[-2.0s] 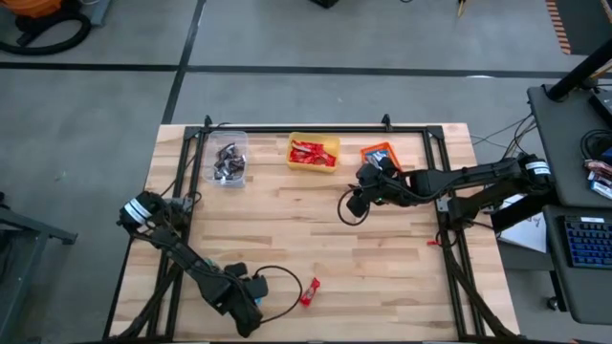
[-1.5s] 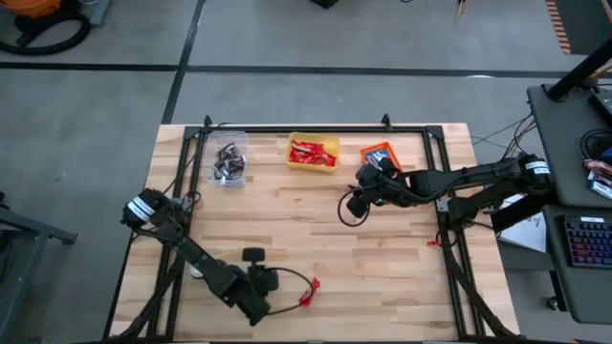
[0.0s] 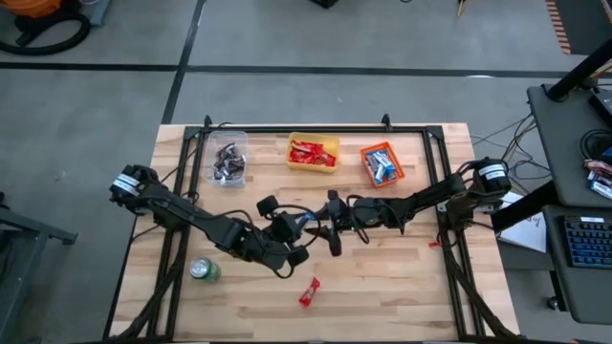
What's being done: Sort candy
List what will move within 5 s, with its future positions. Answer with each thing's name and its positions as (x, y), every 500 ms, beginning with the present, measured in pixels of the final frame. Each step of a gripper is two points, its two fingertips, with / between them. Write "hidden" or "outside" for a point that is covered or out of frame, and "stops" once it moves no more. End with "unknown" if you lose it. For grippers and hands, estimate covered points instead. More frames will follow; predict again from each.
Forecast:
blue wrapped candy: (305, 220) (309, 219) (312, 218) hidden (382, 173) hidden (385, 168) stops
robot's left gripper: (306, 215)/(307, 218) (309, 215)/(311, 218) (306, 213)/(310, 220) (296, 207)/(300, 215) (297, 209)/(301, 216) (300, 240)/(301, 249) (297, 257)/(298, 267) (295, 259)/(297, 269) (295, 257)/(297, 268) (288, 248)/(290, 259) (279, 265)/(279, 276)
robot's right gripper: (305, 229)/(305, 219) (304, 228)/(304, 219) (306, 222)/(306, 221) (369, 162)/(370, 162) (375, 158)/(381, 155) (360, 180)/(366, 174) (351, 223)/(352, 215) (334, 276)/(331, 265) (318, 294)/(314, 284) (311, 285)/(311, 285) (311, 284)/(311, 284)

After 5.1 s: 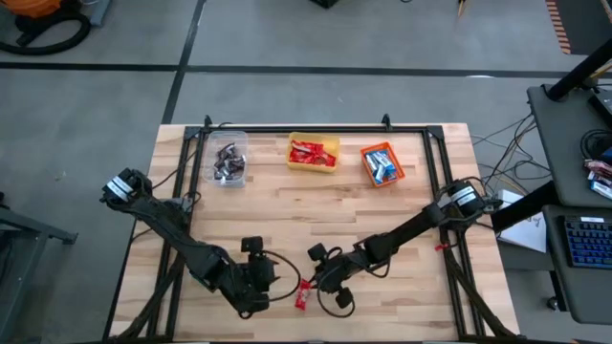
red wrapped candy: (303, 294) (299, 295) (295, 260) (304, 211) (321, 170) (327, 154) stops
robot's left gripper: (278, 265)/(280, 276) (279, 264)/(280, 276) (274, 257)/(274, 268) (262, 221)/(262, 233) (252, 191)/(252, 202) (239, 195)/(239, 206) (243, 201)/(243, 211) (245, 198)/(246, 207) stops
robot's right gripper: (310, 286)/(309, 284) (305, 296)/(298, 283) (302, 282)/(301, 280) (316, 166)/(316, 166) (322, 155)/(325, 147) (336, 183)/(336, 172) (371, 194)/(370, 182) (380, 199)/(379, 186) (380, 198)/(379, 186) (380, 198)/(379, 186) (383, 196)/(384, 184)

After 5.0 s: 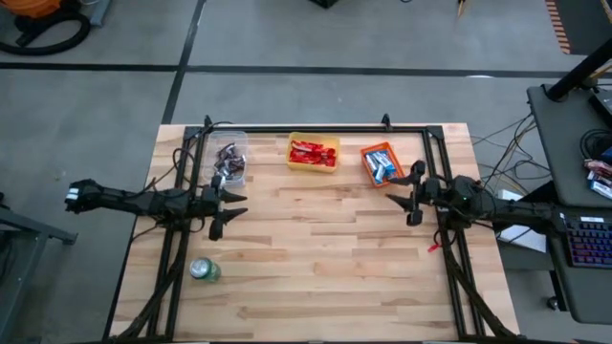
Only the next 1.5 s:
robot's right gripper: (383, 196)/(384, 184) (388, 214)/(386, 201) (393, 228)/(389, 215) (392, 229)/(387, 216)

